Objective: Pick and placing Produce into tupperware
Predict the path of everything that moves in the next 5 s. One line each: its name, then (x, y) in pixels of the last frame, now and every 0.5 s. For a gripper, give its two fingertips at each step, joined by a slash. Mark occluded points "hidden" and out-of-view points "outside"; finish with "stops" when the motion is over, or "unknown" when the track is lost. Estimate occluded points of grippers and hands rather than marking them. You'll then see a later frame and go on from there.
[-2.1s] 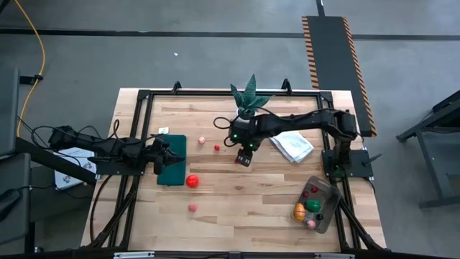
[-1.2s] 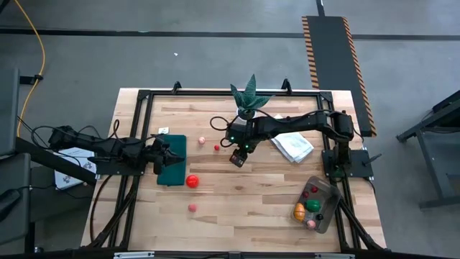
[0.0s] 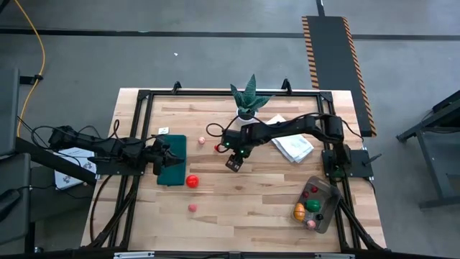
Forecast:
robot's right gripper: (234, 163)/(238, 157) (236, 164)/(239, 159) (235, 164)/(239, 159) (234, 165)/(238, 159) (236, 164)/(238, 160) (236, 164)/(238, 160) (231, 158)/(234, 154) (232, 155)/(234, 151) (235, 153)/(237, 148) (239, 145)/(242, 141) (243, 140)/(246, 135)

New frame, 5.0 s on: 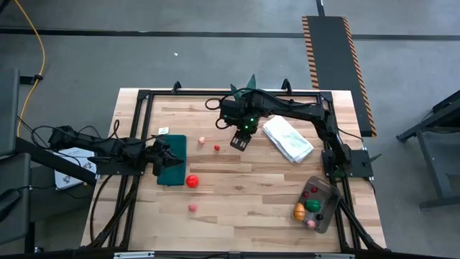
robot's right gripper: (243, 140)/(246, 135) (245, 130)/(248, 126) (253, 119)/(257, 114) (260, 115)/(263, 112) (260, 127)/(264, 124) (268, 149)/(272, 146) (295, 172)/(300, 170) (310, 186)/(316, 184) (320, 196)/(326, 195) (321, 195)/(327, 194) (315, 200)/(321, 199)

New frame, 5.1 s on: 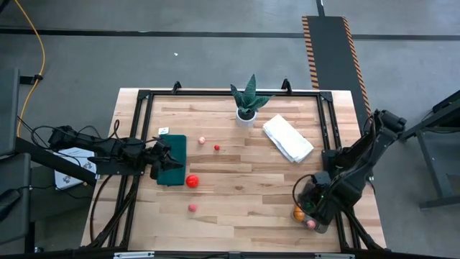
robot's left gripper: (183, 166)/(183, 166) (183, 166)/(183, 166) (183, 166)/(183, 166) (183, 165)/(183, 165) (183, 165)/(183, 165) (184, 165)/(183, 165) (183, 162)/(183, 162) (182, 158)/(182, 158) (175, 155)/(175, 156) (179, 158)/(179, 158) (181, 156)/(181, 156)
robot's right gripper: (314, 201)/(320, 200) (314, 201)/(319, 201) (312, 194)/(317, 194) (312, 192)/(317, 192) (311, 193)/(319, 192) (310, 195)/(317, 194) (307, 199)/(314, 197) (296, 194)/(302, 192) (286, 184)/(291, 181) (278, 177)/(283, 174) (273, 175)/(277, 171)

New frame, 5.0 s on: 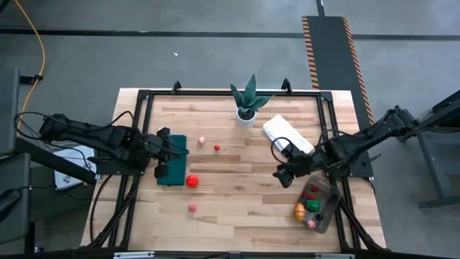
robot's left gripper: (181, 156)/(181, 156) (183, 141)/(183, 145) (189, 137)/(189, 142) (195, 136)/(195, 141) (196, 136)/(195, 141) (195, 129)/(196, 137) (197, 125)/(198, 132) (199, 129)/(199, 137) (199, 134)/(198, 141) stops
robot's right gripper: (273, 175)/(277, 171) (271, 169)/(274, 165) (269, 166)/(273, 162) (269, 164)/(273, 160) (269, 163)/(273, 159) stops

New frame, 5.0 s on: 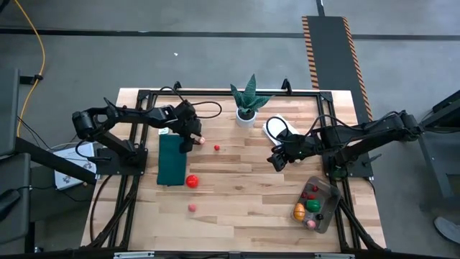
small pale pink fruit: (202, 140) (202, 140) (202, 140) (202, 140) (202, 140) (202, 140) (202, 140) (202, 139) (203, 137) (202, 129) (200, 123)
robot's left gripper: (201, 136)/(200, 143) (205, 135)/(204, 142) (202, 137)/(201, 144) (202, 137)/(201, 144) (202, 137)/(201, 144) (202, 138)/(201, 145) (202, 138)/(202, 145) (202, 139)/(202, 144) (203, 136)/(203, 141) (204, 128)/(204, 134) (201, 121)/(201, 127)

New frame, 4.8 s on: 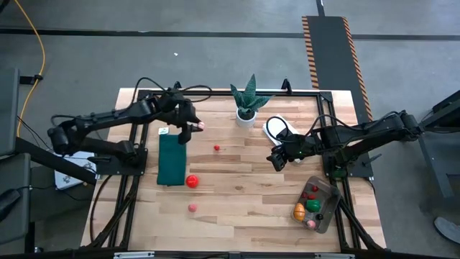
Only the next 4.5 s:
small pale pink fruit: (201, 125) (197, 120) (192, 116) (187, 108) (191, 107) (201, 111) (211, 116) (222, 120) (233, 126) (238, 133)
robot's left gripper: (202, 124)/(202, 129) (198, 119)/(198, 125) (194, 114)/(195, 121) (190, 108)/(191, 115) (181, 91)/(181, 99) (193, 99)/(193, 108) (214, 112)/(213, 121) (227, 115)/(226, 124) (237, 121)/(236, 130) (243, 130)/(241, 139)
robot's right gripper: (267, 158)/(271, 154) (267, 158)/(271, 154) (267, 158)/(271, 154) (267, 157)/(271, 154) (266, 156)/(271, 153) (261, 155)/(265, 152) (266, 144)/(269, 141) (278, 128)/(279, 125) (272, 128)/(272, 125) (261, 135)/(261, 130)

